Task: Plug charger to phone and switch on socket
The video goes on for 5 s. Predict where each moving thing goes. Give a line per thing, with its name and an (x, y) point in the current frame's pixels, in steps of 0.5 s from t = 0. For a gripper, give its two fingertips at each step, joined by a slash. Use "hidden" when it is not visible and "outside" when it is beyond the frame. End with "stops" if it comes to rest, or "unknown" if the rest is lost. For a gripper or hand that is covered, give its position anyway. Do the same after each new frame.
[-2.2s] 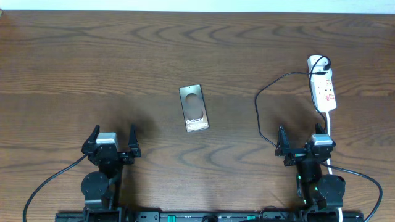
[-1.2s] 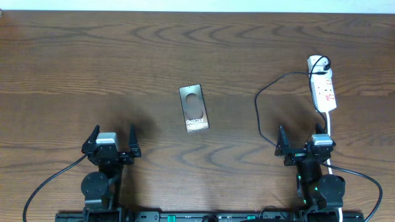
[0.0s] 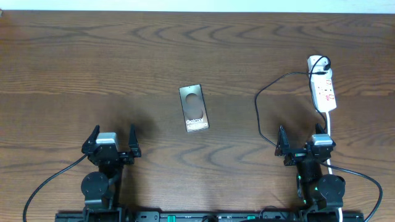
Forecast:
robot's left gripper: (100, 127)/(131, 126) (103, 126)/(134, 126) (116, 118)/(146, 125) (113, 110)/(142, 119) (126, 85)/(153, 87) (163, 93)/(194, 97) (169, 97)/(198, 100) (176, 95)/(205, 92) (182, 101)/(209, 97) (181, 102)/(209, 97) (179, 106)/(205, 101)

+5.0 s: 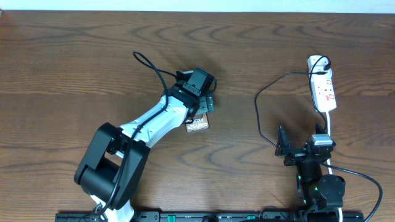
Galaxy smartphone: (194, 108) (194, 108) (194, 108) (194, 108) (194, 111) (194, 114) (194, 118) stops
robot's left gripper: (179, 106)/(205, 101) (179, 107)/(205, 103) (180, 105)/(206, 102) (181, 107)/(205, 104) (183, 111)/(203, 109) (182, 110)/(204, 107) (181, 111)/(202, 107) (175, 117)/(202, 114) (181, 116)/(208, 116) (183, 118)/(210, 120) (189, 116)/(204, 118)

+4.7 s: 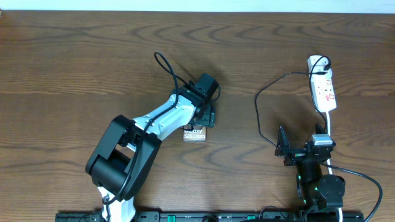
Galaxy smartphone: (195, 118) (195, 118) (195, 118) (195, 118) (195, 118) (195, 119) (194, 120) (194, 122) (199, 121) (203, 119) (202, 107)
robot's left gripper: (184, 118)/(209, 120) (188, 117)/(204, 119) (187, 117)/(205, 119) (183, 117)/(210, 119) (183, 118)/(210, 120) (185, 119)/(207, 121) (185, 120)/(206, 123) (184, 123)/(205, 125) (188, 120)/(210, 123) (195, 122)/(215, 119) (195, 114)/(210, 103)

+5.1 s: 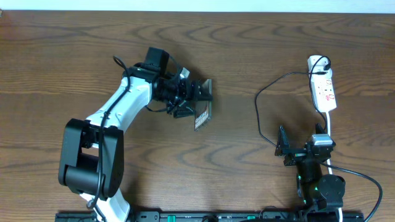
robot's left gripper: (197, 111)/(211, 99) (200, 106)/(211, 91) stops
robot's right gripper: (281, 127)/(315, 125) (281, 127)/(315, 125) (274, 128)/(305, 122) (261, 139)/(275, 129) (270, 123)/(285, 128) (251, 116)/(272, 126) (222, 136)/(250, 141) (197, 114)/(224, 119) (196, 109)/(211, 112) (202, 111)/(203, 112) (203, 111)/(203, 111)

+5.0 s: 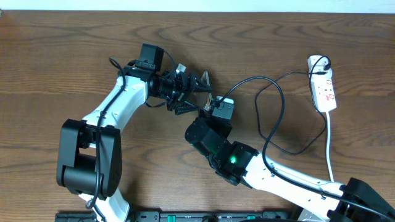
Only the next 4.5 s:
Galaxy smartphone: (204, 97) (208, 100) (214, 92) (205, 91) (180, 100) (177, 101) (175, 102) stops
robot's left gripper: (199, 106)/(211, 90) (197, 106)/(210, 86) (146, 113)/(161, 91) (120, 122)/(138, 101) (141, 117)/(156, 95) (157, 118)/(174, 95) (164, 107)/(173, 90) (173, 101)/(179, 91) (173, 102)/(177, 93) (176, 98)/(178, 89)
robot's right gripper: (203, 111)/(203, 111) (208, 112)/(208, 112) (243, 108)/(243, 108) (201, 106)/(201, 106) (186, 113)/(186, 113) (181, 115)/(181, 115) (181, 114)/(181, 114) (180, 114)/(180, 114) (183, 110)/(182, 112) (186, 105)/(183, 109)

